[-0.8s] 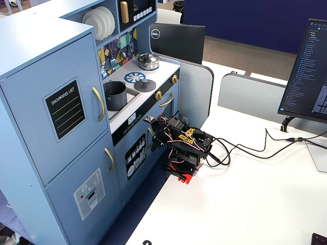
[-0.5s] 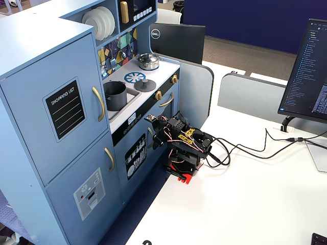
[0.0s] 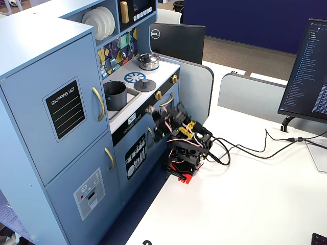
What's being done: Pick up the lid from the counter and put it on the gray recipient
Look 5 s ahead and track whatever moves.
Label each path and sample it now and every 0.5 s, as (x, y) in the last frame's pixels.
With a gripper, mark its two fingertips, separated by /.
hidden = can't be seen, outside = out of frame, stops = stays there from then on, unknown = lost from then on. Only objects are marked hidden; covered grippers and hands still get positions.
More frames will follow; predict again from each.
gray pot lid: (145, 85) (145, 85) (145, 85) (145, 85) (144, 85) (144, 84) (143, 78) (135, 77) (119, 83) (114, 87) (114, 87)
black robot gripper: (155, 142)/(152, 139) (142, 90)/(142, 87) (138, 86)/(152, 81) (138, 84)/(149, 80) (137, 83)/(147, 80) (139, 82)/(145, 80) (140, 76)/(145, 74) (132, 75)/(135, 73) (114, 81)/(117, 78) (108, 86)/(111, 81) (106, 89)/(111, 81)

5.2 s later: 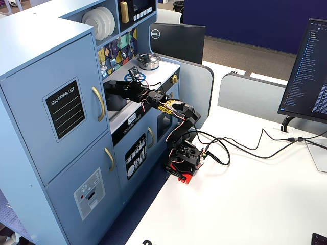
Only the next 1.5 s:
black robot gripper: (105, 90)/(111, 81) (132, 105)/(140, 98) (141, 125)/(144, 120) (151, 146)/(148, 142)

